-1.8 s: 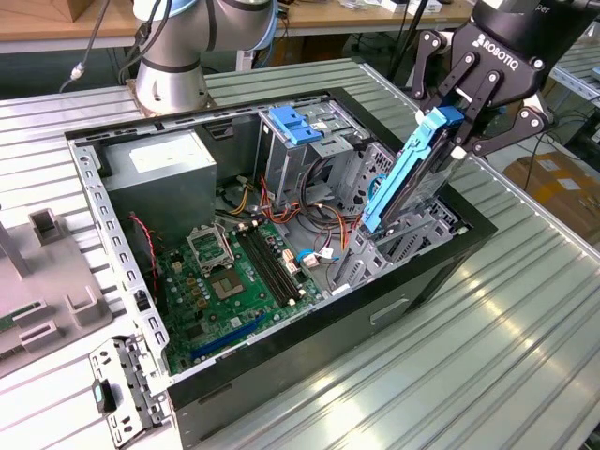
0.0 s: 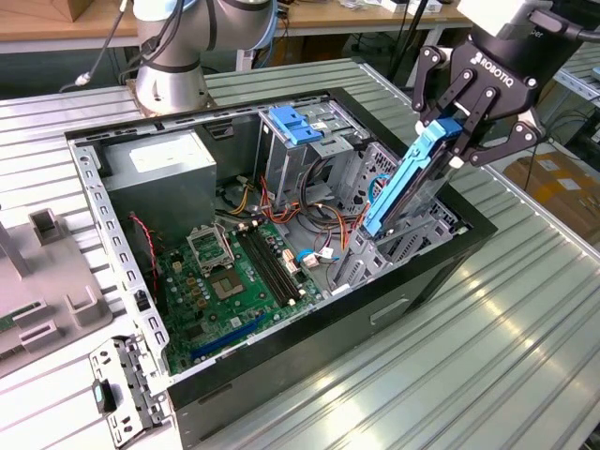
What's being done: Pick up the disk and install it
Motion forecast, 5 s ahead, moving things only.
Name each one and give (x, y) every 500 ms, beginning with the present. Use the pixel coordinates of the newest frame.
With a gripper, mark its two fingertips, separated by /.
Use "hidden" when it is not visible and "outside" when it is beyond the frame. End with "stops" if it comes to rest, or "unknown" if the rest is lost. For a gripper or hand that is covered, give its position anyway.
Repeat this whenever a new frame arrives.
hard disk in blue caddy: (412, 179) (413, 181) (414, 184) (412, 186) (411, 187) (409, 189) (407, 191) (400, 206) (392, 221) (385, 236) (381, 245)
gripper: (418, 155)/(435, 173) (418, 157)/(435, 175) (419, 161)/(436, 178) (419, 162)/(436, 180) (417, 163)/(434, 181) (414, 167)/(430, 185) (410, 172)/(426, 190) (408, 176)/(424, 193) (407, 174)/(425, 194) (406, 173)/(426, 195) (412, 181)/(418, 188)

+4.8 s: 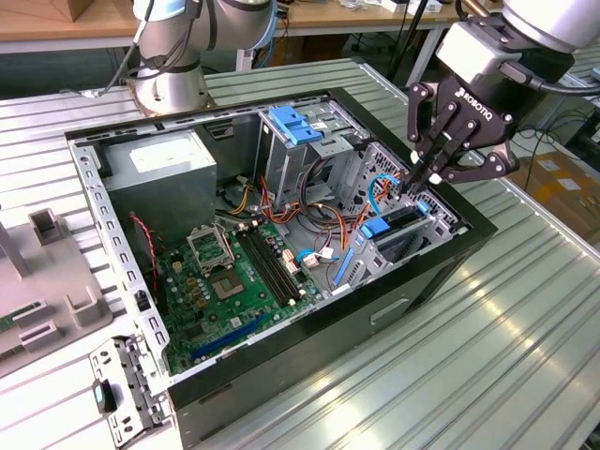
gripper: (411, 179)/(420, 190) (415, 184)/(416, 185) (415, 184)/(415, 184) (418, 183)/(418, 184) (428, 180)/(428, 180) (434, 180)/(434, 180) (438, 179)/(439, 179) stops

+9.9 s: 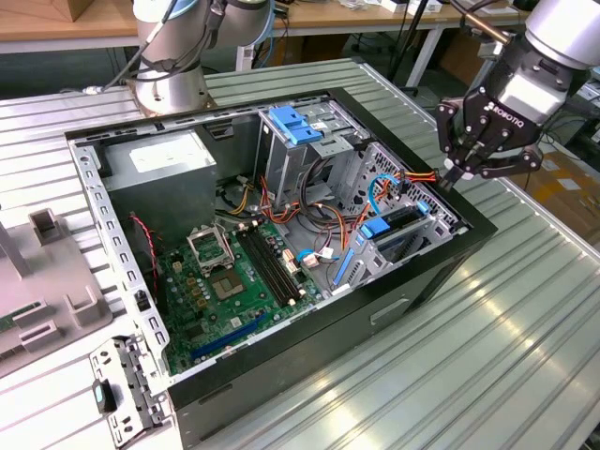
gripper: (447, 182)/(447, 183) (447, 183)/(447, 183) (446, 184)/(447, 184) (446, 185)/(447, 185) (446, 185)/(447, 185) (436, 180)/(458, 189) (434, 180)/(458, 189) (433, 181)/(457, 190) (433, 181)/(455, 190) (431, 179)/(453, 188) (430, 174)/(451, 183)

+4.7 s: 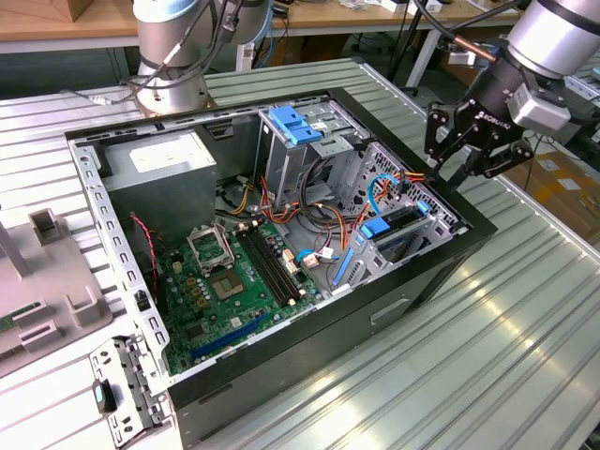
multicolored power cable with black connector: (402, 183) (402, 183) (402, 183) (402, 184) (403, 186) (403, 186) (401, 186) (397, 188) (393, 190) (389, 191) (388, 192)
gripper: (429, 177)/(451, 185) (431, 173)/(452, 182) (431, 174)/(452, 182) (432, 175)/(450, 182) (438, 178)/(444, 180) (438, 178)/(444, 180) (432, 179)/(438, 182) (424, 182)/(430, 184) (416, 184)/(422, 186) (411, 187)/(417, 189) (412, 187)/(417, 189)

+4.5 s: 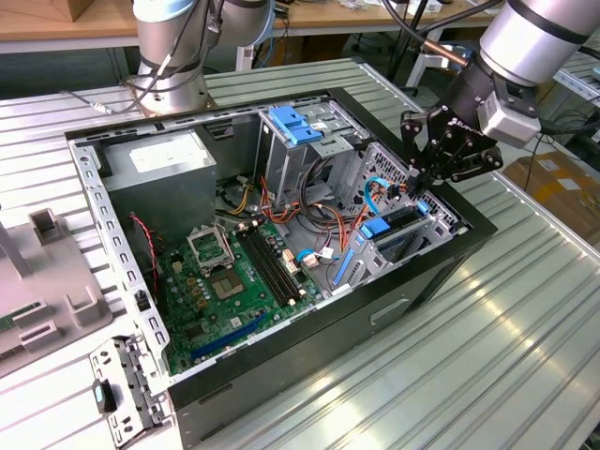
multicolored power cable with black connector: (389, 191) (388, 192) (386, 193) (385, 193) (384, 194) stops
gripper: (411, 187)/(417, 189) (412, 187)/(417, 189) (412, 187)/(416, 189) (411, 188)/(415, 190) (407, 190)/(412, 192) (407, 195)/(411, 197) (404, 198)/(408, 200) stops

